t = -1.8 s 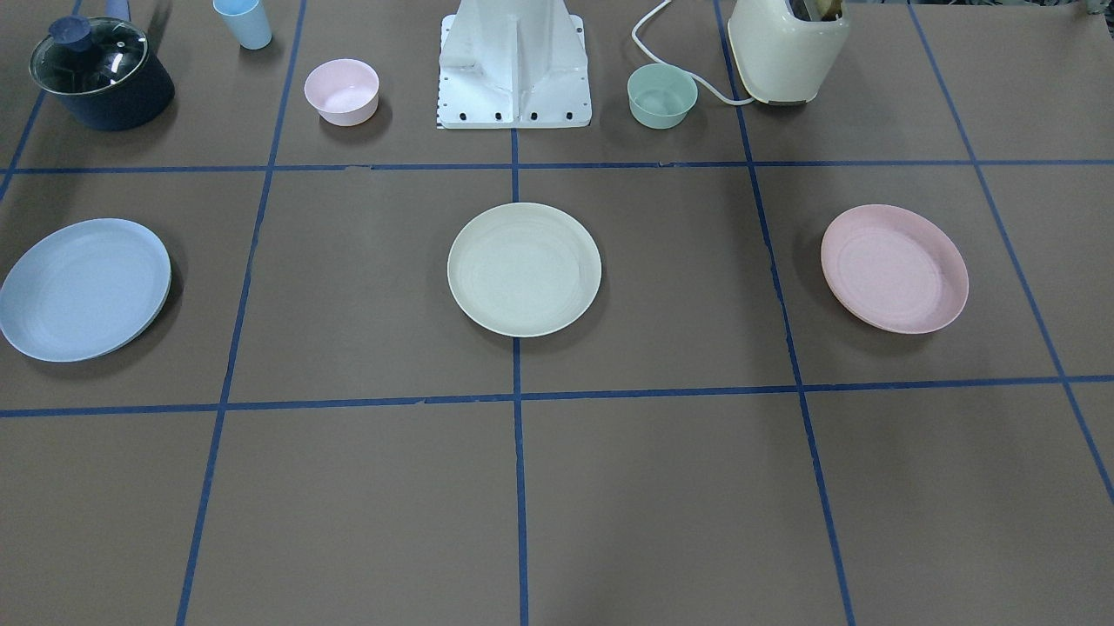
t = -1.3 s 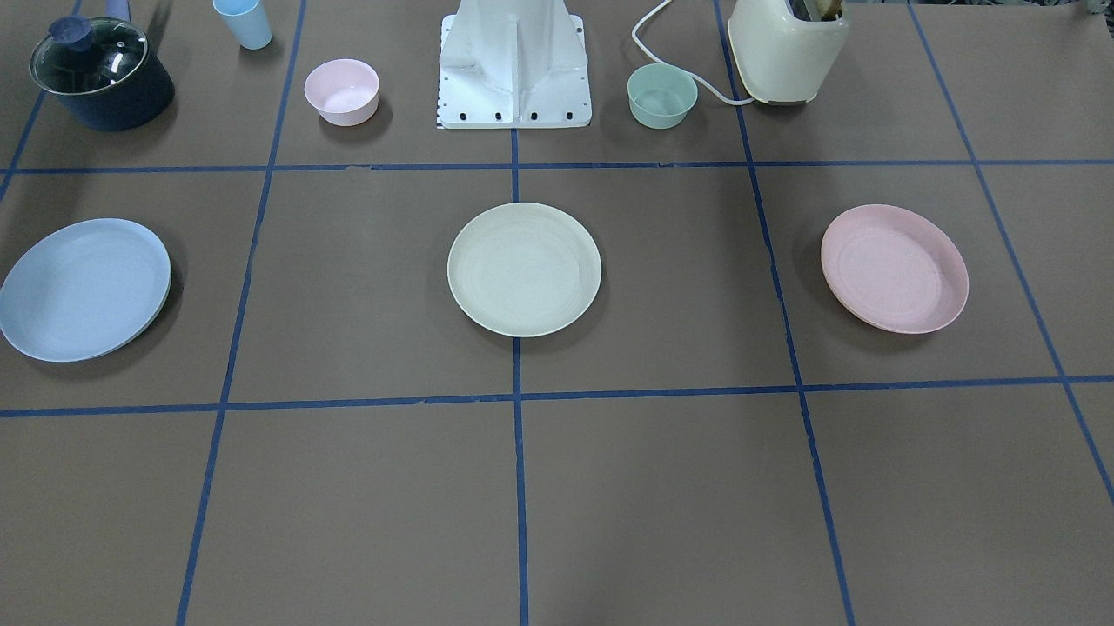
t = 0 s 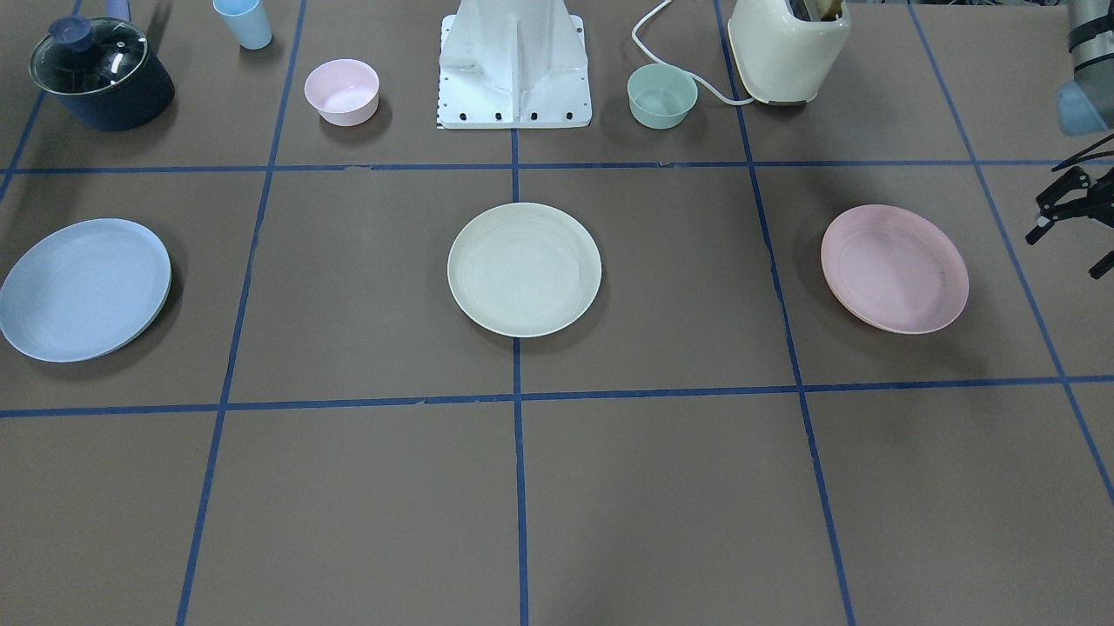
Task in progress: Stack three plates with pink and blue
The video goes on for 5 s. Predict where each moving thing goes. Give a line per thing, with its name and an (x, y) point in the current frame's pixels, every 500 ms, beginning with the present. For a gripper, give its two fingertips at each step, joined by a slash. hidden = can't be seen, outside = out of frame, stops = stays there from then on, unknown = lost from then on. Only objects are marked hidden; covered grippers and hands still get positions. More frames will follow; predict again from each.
pink plate: (895, 268) (895, 268) (895, 268) (888, 261) (848, 249) (757, 238) (643, 244) (516, 259) (517, 262) (523, 265) (526, 266)
robot's left gripper: (1086, 276)/(1027, 246) (1021, 283)/(971, 260) (979, 286)/(942, 269) (954, 282)/(944, 277) (934, 276)/(932, 275) (861, 267)/(859, 266) (684, 262)/(681, 261) (592, 274)/(590, 273) (592, 277)/(590, 276) (600, 272)/(597, 271) (632, 269)/(593, 255)

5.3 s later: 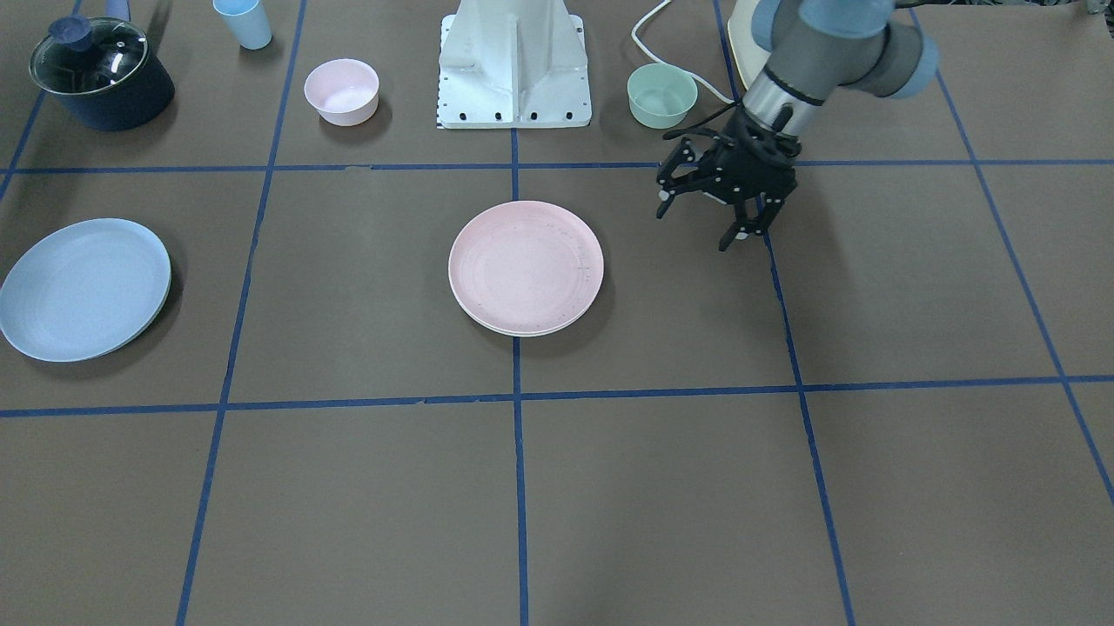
blue plate: (84, 289) (84, 289) (84, 289) (82, 289) (98, 289) (123, 289) (176, 289) (289, 279) (412, 267) (513, 257) (523, 262)
robot's left gripper: (719, 248)/(662, 218) (788, 232)/(730, 199) (793, 233)/(734, 199) (794, 232)/(735, 199) (795, 232)/(736, 199) (854, 230)/(791, 195) (1112, 234)/(1026, 202) outside/(1101, 178) stops
robot's right gripper: outside outside (43, 273)/outside (49, 283)/(21, 286) (49, 294)/(45, 295) (62, 296)/(60, 297) (113, 298)/(112, 298) (245, 280)/(242, 280) (393, 253)/(391, 253) (448, 241)/(446, 241) (480, 246)/(450, 246)

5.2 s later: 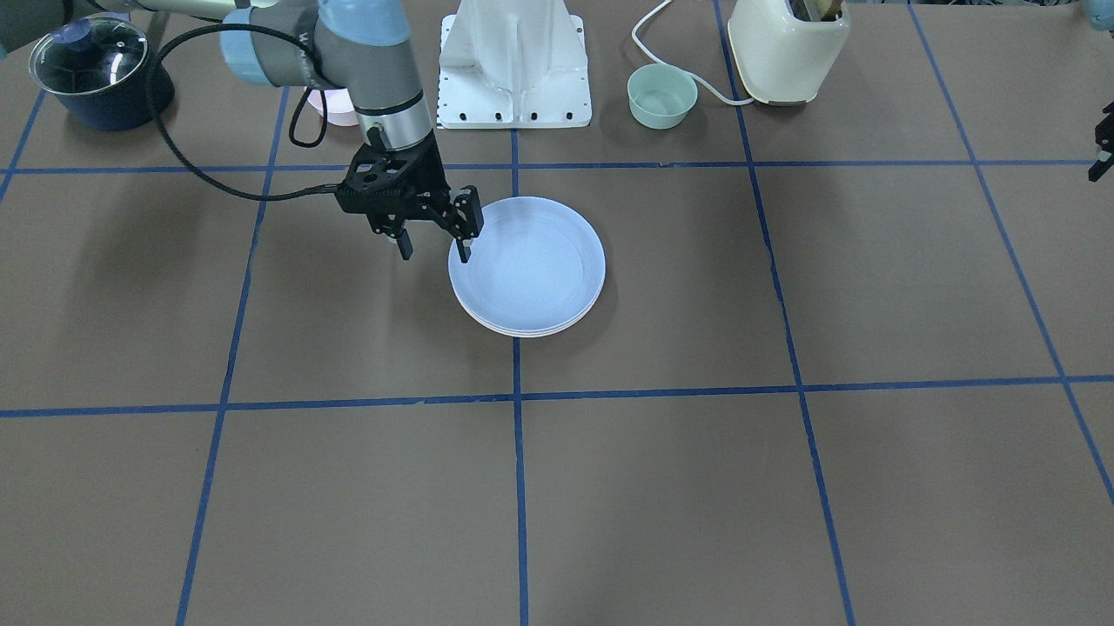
robot's left gripper: outside/(1099, 176) outside/(1101, 188) outside/(1107, 192) outside stops
robot's right gripper: (472, 256)/(421, 256) (305, 318)/(231, 321) outside outside outside outside outside outside stops

